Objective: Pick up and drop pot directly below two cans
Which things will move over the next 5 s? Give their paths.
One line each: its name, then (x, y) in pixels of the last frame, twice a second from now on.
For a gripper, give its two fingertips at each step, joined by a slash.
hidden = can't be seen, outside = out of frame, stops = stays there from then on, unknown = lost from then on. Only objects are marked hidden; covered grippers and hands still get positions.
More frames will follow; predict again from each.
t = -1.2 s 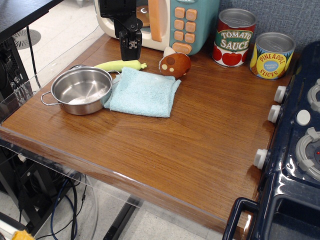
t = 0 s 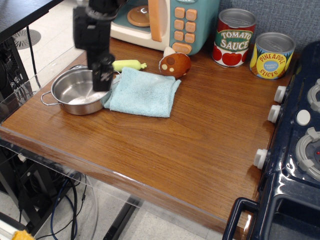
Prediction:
silver pot with two handles: (82, 91) (79, 89) (76, 87) (73, 83) (69, 70) (102, 59) (159, 47) (208, 75) (230, 84) (241, 90) (241, 91)
black robot gripper: (102, 91)/(99, 76) (94, 97)/(92, 86) (85, 104)/(85, 96) (77, 107)/(78, 101) (72, 95)/(72, 89) (103, 86)/(103, 80) (159, 80)/(159, 73) (206, 109)/(205, 102) (225, 115)/(225, 108) (230, 120)/(232, 111) (225, 119)/(230, 106)

